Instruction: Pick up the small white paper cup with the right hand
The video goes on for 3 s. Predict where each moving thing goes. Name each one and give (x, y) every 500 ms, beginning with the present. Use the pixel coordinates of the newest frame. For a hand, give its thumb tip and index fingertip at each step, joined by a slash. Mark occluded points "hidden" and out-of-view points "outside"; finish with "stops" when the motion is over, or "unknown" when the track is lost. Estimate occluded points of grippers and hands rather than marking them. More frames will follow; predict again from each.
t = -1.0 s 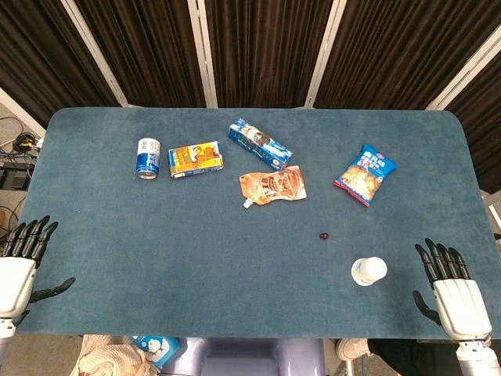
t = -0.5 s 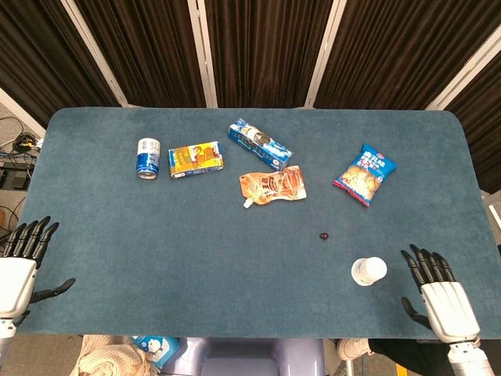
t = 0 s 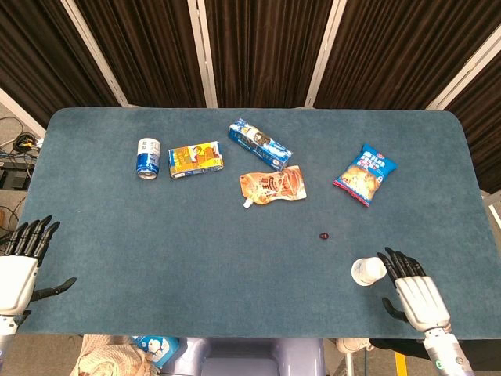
small white paper cup: (369, 271) (369, 271) (367, 276) (355, 267) (333, 243) (334, 237) (333, 233)
right robot hand: (384, 298)/(378, 253) (379, 292)/(372, 249) (376, 287)/(372, 259) (364, 276)/(360, 252) (342, 251)/(338, 228) (341, 245)/(340, 222) (343, 244)/(339, 206)

